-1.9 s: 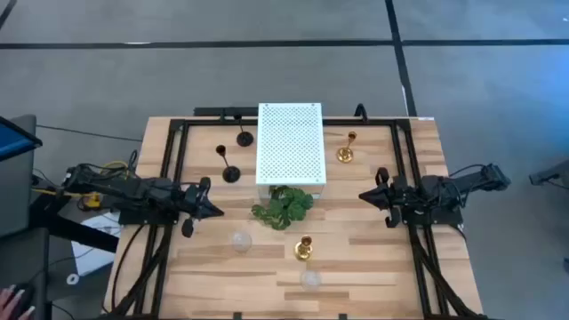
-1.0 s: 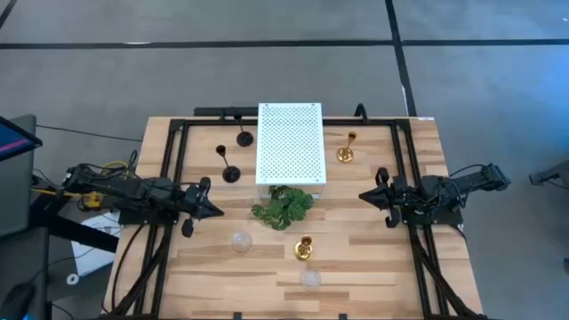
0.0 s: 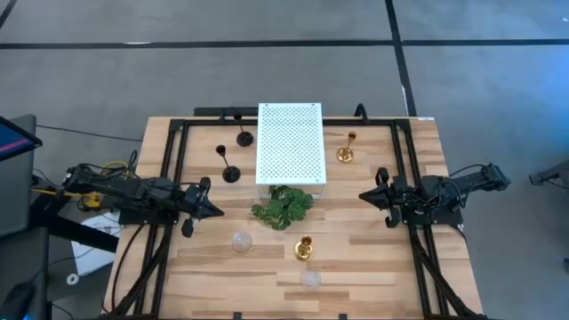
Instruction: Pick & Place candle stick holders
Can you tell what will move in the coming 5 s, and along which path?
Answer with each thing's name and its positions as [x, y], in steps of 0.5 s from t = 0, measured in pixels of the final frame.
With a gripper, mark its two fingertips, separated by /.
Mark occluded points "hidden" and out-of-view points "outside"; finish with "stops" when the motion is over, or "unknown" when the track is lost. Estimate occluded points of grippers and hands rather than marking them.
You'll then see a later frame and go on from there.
left gripper: [224, 212]/[224, 214] [224, 212]/[224, 214] [224, 212]/[224, 214] [224, 210]/[224, 212] [223, 206]/[223, 208] [227, 199]/[227, 200] [237, 205]/[237, 207] [239, 218]/[239, 220] [234, 229]/[233, 231] [229, 240]/[228, 242] [231, 237]/[230, 239]
right gripper: [358, 196]/[358, 197] [358, 196]/[358, 197] [358, 196]/[358, 197] [358, 193]/[358, 195] [359, 188]/[359, 190] [360, 183]/[360, 184] [360, 180]/[360, 182] [361, 178]/[360, 180] [362, 173]/[361, 175] [363, 169]/[362, 171] [363, 169]/[362, 171]

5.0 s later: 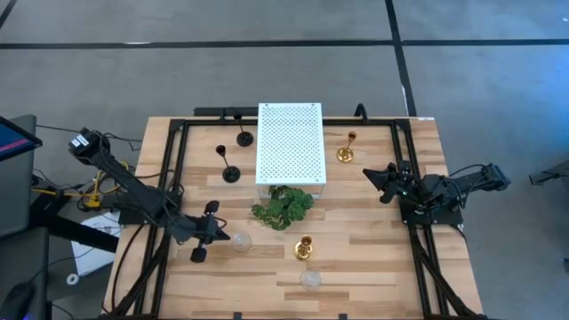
clear glass candlestick holder: [241, 241] [241, 241] [241, 241] [241, 241] [241, 241] [242, 241] [241, 241] [239, 238] [239, 233] [255, 187] [271, 141]
left gripper: [231, 237]/[230, 239] [231, 232]/[230, 236] [238, 231]/[236, 244] [243, 231]/[242, 250] [246, 234]/[245, 249] [248, 238]/[248, 248] [248, 239]/[248, 248] [246, 236]/[246, 244] [248, 224]/[249, 234] [263, 176]/[266, 185] [277, 127]/[283, 136]

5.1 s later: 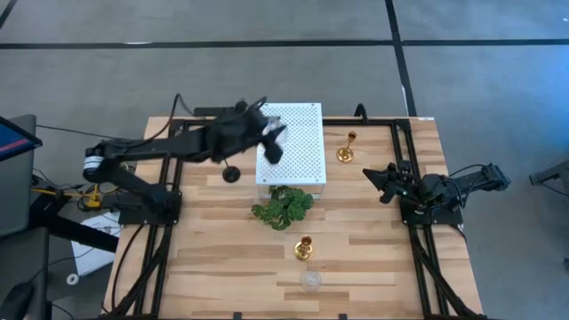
clear glass candlestick holder: [275, 132] [276, 116] [274, 107] [277, 109] stops
left gripper: [280, 117]/[286, 126] [280, 101]/[286, 108] [277, 91]/[284, 97] [279, 95]/[286, 100] [280, 98]/[287, 103] [278, 101]/[286, 107] [279, 99]/[288, 106] [281, 94]/[292, 103] [276, 86]/[286, 100] [284, 120]/[287, 131] [287, 160]/[287, 166]

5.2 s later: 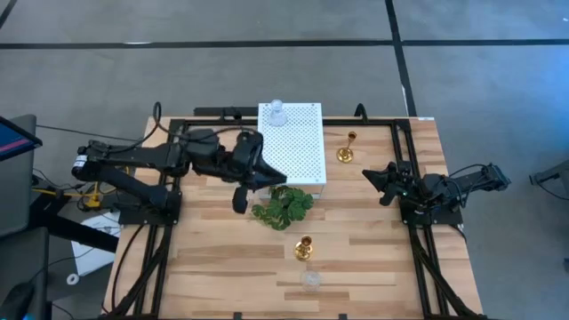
left gripper: [287, 177]/[286, 180] [265, 211]/[264, 213] [249, 212]/[249, 214] [231, 213]/[231, 215] [233, 217]/[233, 219] [238, 218]/[238, 220] [239, 217]/[239, 219] [240, 214]/[240, 215] [240, 213]/[240, 215] [240, 211]/[240, 212] [241, 208]/[241, 210]
right gripper: [362, 170]/[362, 172] [361, 174]/[361, 176] [361, 173]/[361, 176] [361, 173]/[361, 176] [361, 173]/[361, 176] [362, 174]/[362, 176] [365, 175]/[365, 177] [350, 213]/[350, 216] [342, 248]/[342, 250] [331, 271]/[331, 273] [318, 279]/[320, 283]

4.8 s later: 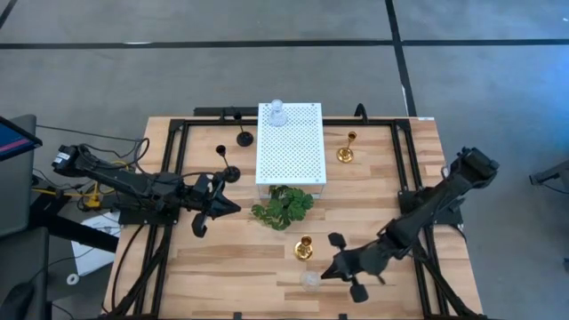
clear glass candlestick holder: [310, 280] [310, 280] [310, 280] [310, 280] [310, 280] [310, 280] [310, 280] [310, 280] [311, 280] [319, 275] [330, 253]
right gripper: [320, 276]/[321, 278] [316, 283]/[319, 290] [313, 277]/[318, 289] [315, 271]/[320, 285] [320, 266]/[325, 279] [319, 265]/[323, 279] [310, 269]/[312, 286] [304, 270]/[307, 286] [306, 274]/[308, 285] [312, 270]/[315, 281] [322, 247]/[325, 258]

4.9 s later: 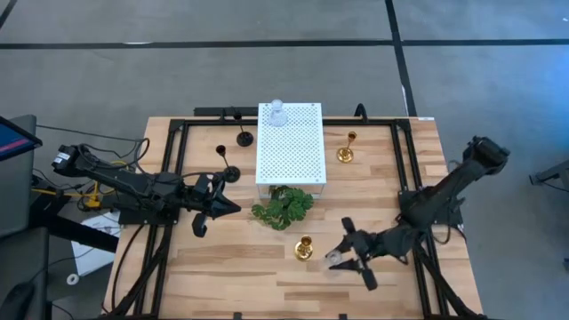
clear glass candlestick holder: [333, 263] [320, 215] [307, 167] [294, 137] [294, 115] [295, 111] [296, 110] [298, 109] stops
left gripper: [241, 208]/[241, 210] [241, 208]/[241, 209] [241, 207]/[241, 209] [243, 196]/[243, 198] [243, 184]/[243, 185] stops
right gripper: [325, 257]/[328, 268] [314, 206]/[314, 218] [303, 155]/[301, 167] [288, 125]/[285, 134] [290, 105]/[285, 113] [292, 101]/[287, 108] [293, 100]/[289, 107] [296, 100]/[291, 107] stops

